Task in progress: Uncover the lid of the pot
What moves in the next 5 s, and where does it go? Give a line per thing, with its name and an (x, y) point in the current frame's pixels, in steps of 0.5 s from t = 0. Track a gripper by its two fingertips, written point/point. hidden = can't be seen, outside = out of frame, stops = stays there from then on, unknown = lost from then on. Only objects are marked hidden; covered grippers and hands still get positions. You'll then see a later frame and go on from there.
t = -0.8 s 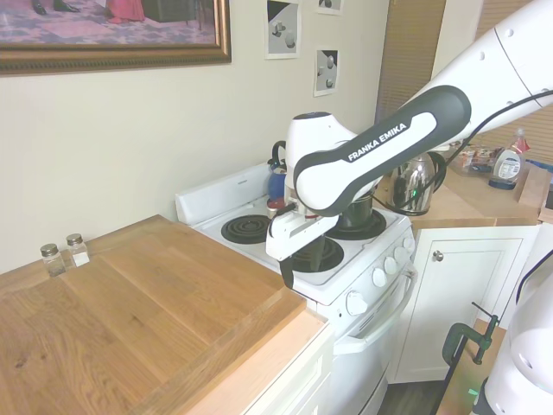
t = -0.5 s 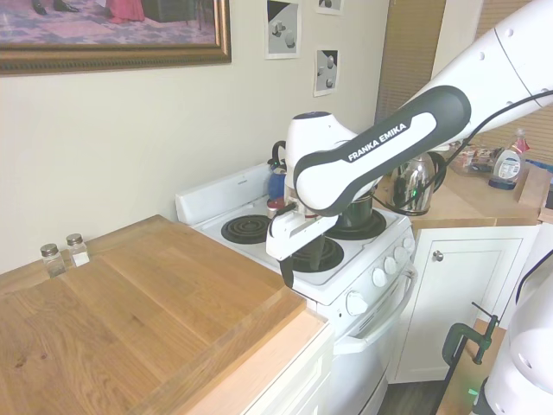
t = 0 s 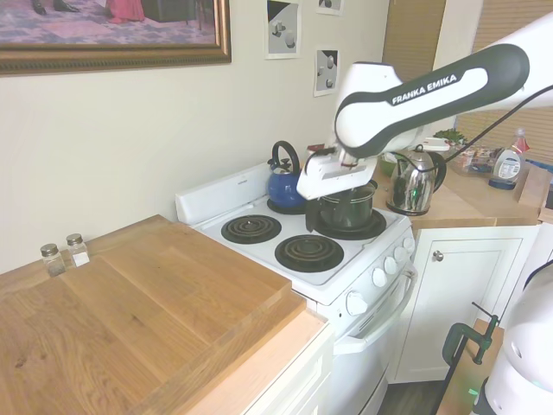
glass pot lid with black handle: (347, 188) (347, 188) (347, 188) (347, 188) (347, 188) (345, 188) (344, 189) (345, 186) (350, 176) (346, 166) (313, 186)
robot gripper: (310, 232)/(336, 222) (332, 194)/(357, 195) (333, 173)/(360, 178) (331, 171)/(358, 177) (332, 173)/(353, 176) (336, 177)/(348, 178) (338, 180)/(345, 180) (340, 178)/(347, 178) (346, 168)/(353, 168) (341, 157)/(349, 158) (306, 176)/(314, 176)

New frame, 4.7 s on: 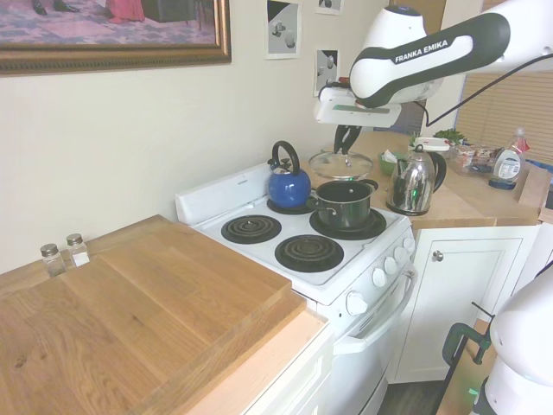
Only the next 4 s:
glass pot lid with black handle: (340, 163) (288, 206) (236, 248) (211, 266) (205, 268) (199, 270) stops
robot gripper: (335, 153)/(344, 154) (281, 196)/(289, 196) (227, 240)/(234, 238) (203, 258)/(210, 257) (200, 260)/(207, 260) (197, 263)/(204, 263) (193, 264)/(206, 260) (190, 266)/(208, 257) (187, 267)/(210, 254)

